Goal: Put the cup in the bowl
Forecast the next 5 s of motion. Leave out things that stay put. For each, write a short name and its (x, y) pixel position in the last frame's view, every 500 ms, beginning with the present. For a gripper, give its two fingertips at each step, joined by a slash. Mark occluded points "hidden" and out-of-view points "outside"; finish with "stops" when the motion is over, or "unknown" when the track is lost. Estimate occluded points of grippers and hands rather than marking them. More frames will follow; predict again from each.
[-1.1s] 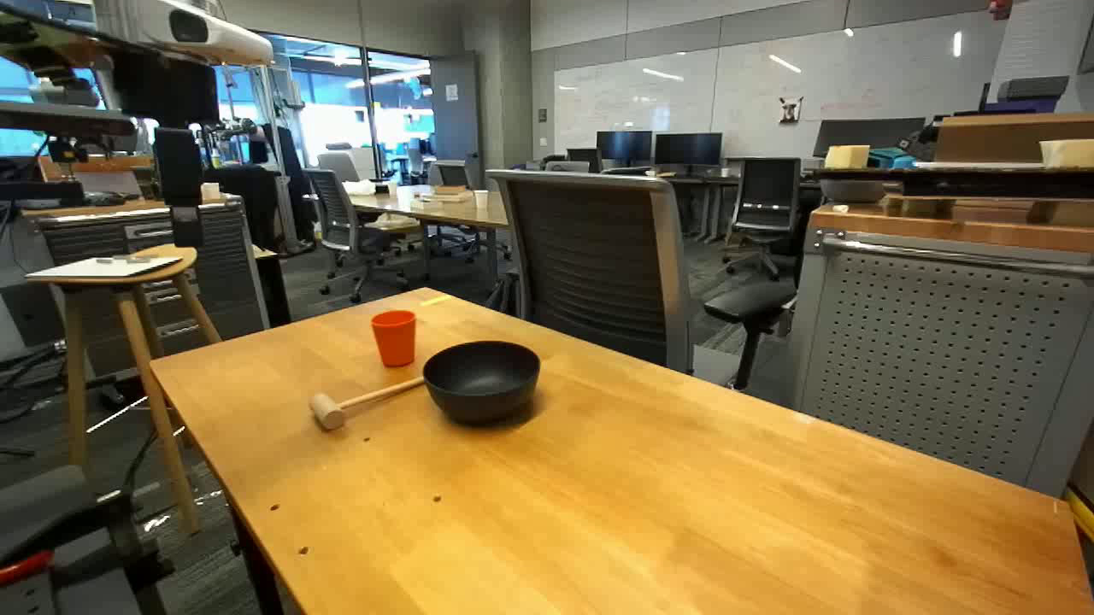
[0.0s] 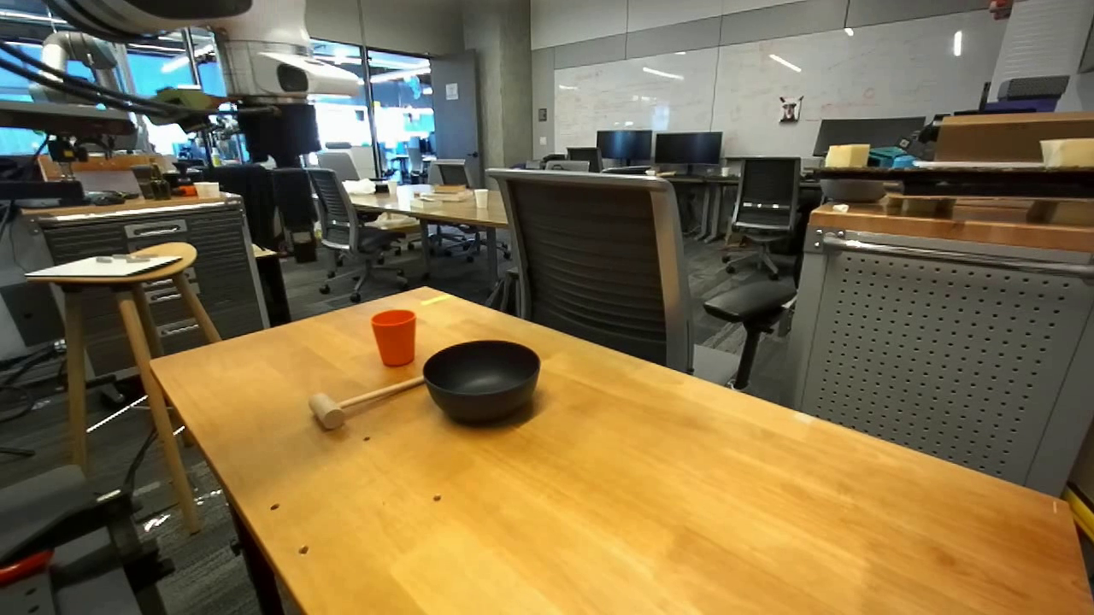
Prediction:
orange cup: (395, 338) (395, 338) (395, 338) (405, 333) (423, 325) (441, 316) (480, 318) (504, 353) (498, 370) stops
gripper: (305, 262)/(303, 245) (377, 295)/(365, 278) (395, 330)/(379, 314) (424, 346)/(415, 339) (414, 342)/(413, 341) (434, 332)/(434, 330) (478, 320)/(479, 318) (496, 373)/(498, 370) (474, 395)/(488, 382) (458, 321)/(482, 299) (360, 239)/(379, 228)

